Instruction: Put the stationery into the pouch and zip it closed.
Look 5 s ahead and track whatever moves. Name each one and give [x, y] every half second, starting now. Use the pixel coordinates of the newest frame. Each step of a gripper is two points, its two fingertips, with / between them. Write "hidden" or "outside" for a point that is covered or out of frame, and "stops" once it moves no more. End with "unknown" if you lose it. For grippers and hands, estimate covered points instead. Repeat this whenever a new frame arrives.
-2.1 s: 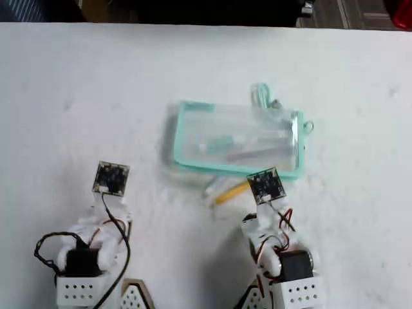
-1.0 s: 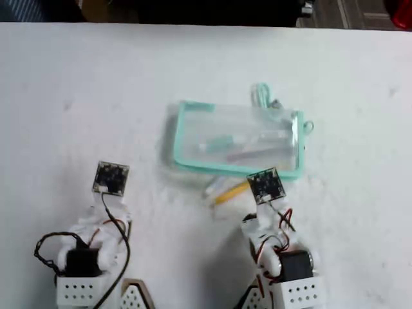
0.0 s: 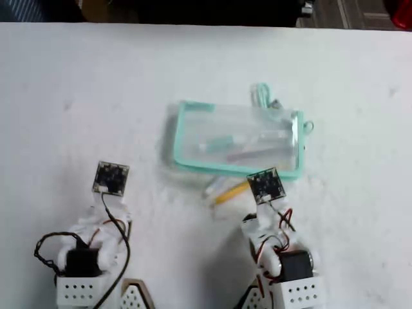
left gripper: [115, 195]/[121, 196] [115, 195]/[121, 196] [115, 195]/[121, 196] [112, 191]/[119, 192] [109, 179]/[115, 181] [108, 163]/[113, 164] [106, 151]/[111, 152] [104, 156]/[109, 156] [101, 155]/[109, 156] [102, 155]/[118, 156] [107, 144]/[114, 144]
right gripper: [252, 207]/[259, 205] [252, 207]/[259, 205] [252, 207]/[259, 205] [252, 207]/[259, 205] [252, 207]/[259, 205] [252, 207]/[259, 205] [251, 205]/[258, 203] [247, 184]/[253, 183] [249, 145]/[254, 144] [268, 155]/[273, 155] [270, 158]/[276, 157]

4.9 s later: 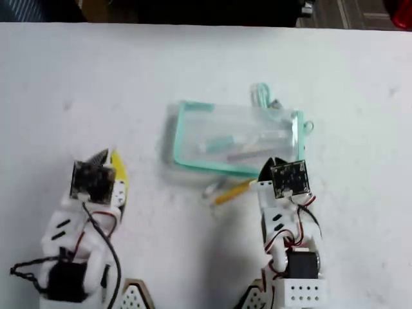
clear pouch with mint trim: [239, 140] [239, 140] [239, 140] [239, 140] [239, 140] [239, 140] [238, 140] [225, 139] [208, 137] [191, 136] [191, 136]
left gripper: [107, 149]/[114, 149] [106, 123]/[113, 123] [126, 144]/[136, 147] stops
right gripper: [270, 158]/[276, 157] [270, 158]/[276, 157] [270, 160]/[276, 160] [270, 160]/[292, 156] [264, 148]/[271, 147] [284, 134]/[296, 135] [304, 121]/[320, 123] [289, 114]/[307, 116] [266, 108]/[284, 109] [243, 103]/[261, 102] [242, 104]/[254, 103]

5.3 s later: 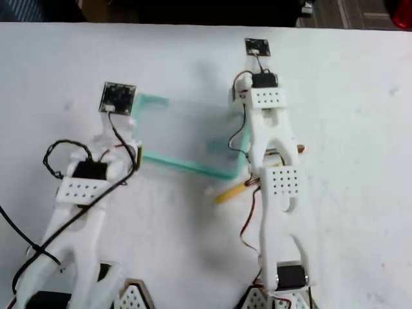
clear pouch with mint trim: [191, 136] [187, 131] [183, 125] [171, 122] [171, 145] [178, 154] [172, 150] [171, 146] [172, 185] [155, 200] [153, 202]
left gripper: [124, 146]/[136, 148] [124, 146]/[136, 148] [123, 146]/[136, 148] [119, 142]/[131, 144] [113, 140]/[132, 144] [115, 147]/[150, 155] [113, 144]/[148, 152] [107, 138]/[142, 144] [92, 132]/[127, 137] [89, 126]/[124, 130] [79, 150]/[126, 156]
right gripper: [241, 104]/[249, 104] [237, 78]/[245, 77] [230, 50]/[237, 48] [200, 24]/[209, 21] [156, 33]/[165, 28] [141, 41]/[150, 35] [141, 43]/[152, 35] [137, 53]/[150, 43] [110, 94]/[126, 77] [88, 102]/[103, 88] [82, 113]/[95, 103]

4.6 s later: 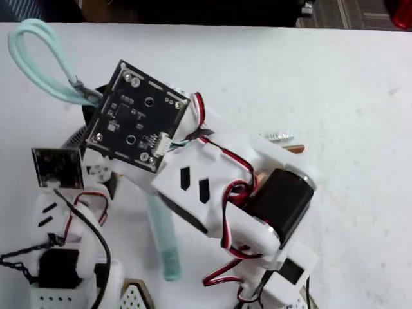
clear pouch with mint trim: [151, 201] [153, 202] [144, 203] [124, 191] [119, 175] [132, 156] [163, 136] [153, 162] [148, 180] [148, 184] [145, 180]
left gripper: [89, 125]/[124, 129] [77, 156]/[127, 162] [109, 180]/[160, 209] [111, 174]/[147, 194] [91, 164]/[137, 175] [77, 154]/[128, 161] [74, 125]/[123, 127] [74, 108]/[119, 109] [66, 122]/[113, 126] [71, 175]/[127, 188] [84, 190]/[136, 203]
right gripper: [84, 101]/[99, 88] [82, 117]/[95, 106] [63, 124]/[76, 113] [51, 133]/[65, 122] [72, 111]/[85, 101] [107, 71]/[121, 61] [132, 44]/[149, 32] [108, 78]/[122, 68] [93, 100]/[106, 91] [91, 101]/[103, 93] [96, 95]/[108, 87]

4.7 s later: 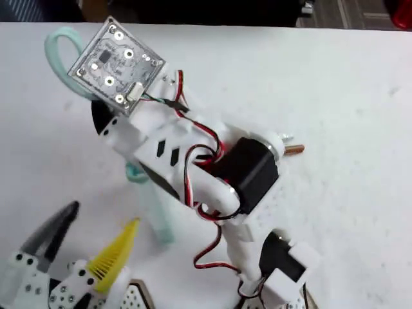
clear pouch with mint trim: [148, 183] [142, 178] [136, 172] [133, 158] [136, 144] [142, 143] [148, 144] [153, 145] [152, 143] [151, 141] [151, 140]
left gripper: [78, 201]/[138, 218] [88, 183]/[135, 192] [98, 165]/[132, 166] [106, 139]/[129, 141] [121, 120]/[139, 124] [128, 129]/[148, 134] [134, 144]/[156, 150] [138, 156]/[161, 163] [137, 156]/[156, 161] [135, 156]/[151, 159] [135, 156]/[150, 157]
right gripper: [92, 98]/[104, 90] [99, 92]/[111, 85] [106, 87]/[118, 80] [123, 78]/[135, 70] [135, 72]/[146, 65] [139, 71]/[150, 64] [142, 71]/[152, 65] [147, 68]/[157, 63] [161, 52]/[170, 47] [176, 37]/[184, 31] [187, 21]/[195, 17]

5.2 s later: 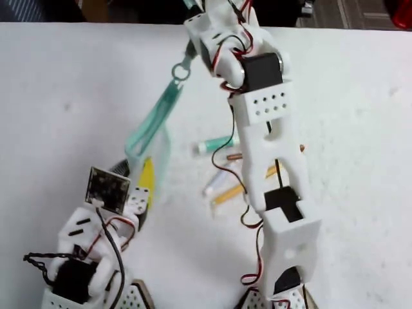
clear pouch with mint trim: [151, 139] [151, 139] [156, 140] [160, 139] [151, 136] [145, 135] [145, 135] [145, 134] [146, 134] [148, 136] [150, 137]
brown marker: [265, 153] [265, 153] [265, 153] [265, 153] [265, 153] [265, 153] [264, 155] [269, 151] [254, 130] [194, 99] [142, 75]
left gripper: [135, 155]/[150, 157] [135, 155]/[150, 157] [139, 156]/[161, 161] [141, 153]/[165, 160] [133, 152]/[152, 156] [127, 152]/[143, 153] [127, 152]/[143, 153] [128, 152]/[145, 154] [129, 151]/[149, 154] [129, 152]/[154, 154] [129, 152]/[158, 153]
right gripper: [191, 15]/[199, 12] [200, 38]/[220, 27] [195, 56]/[215, 44] [232, 98]/[247, 83] [256, 145]/[265, 126] [253, 162]/[259, 144] [248, 160]/[252, 148] [254, 151]/[257, 144] [241, 128]/[246, 121] [182, 98]/[191, 89] [131, 74]/[143, 66]

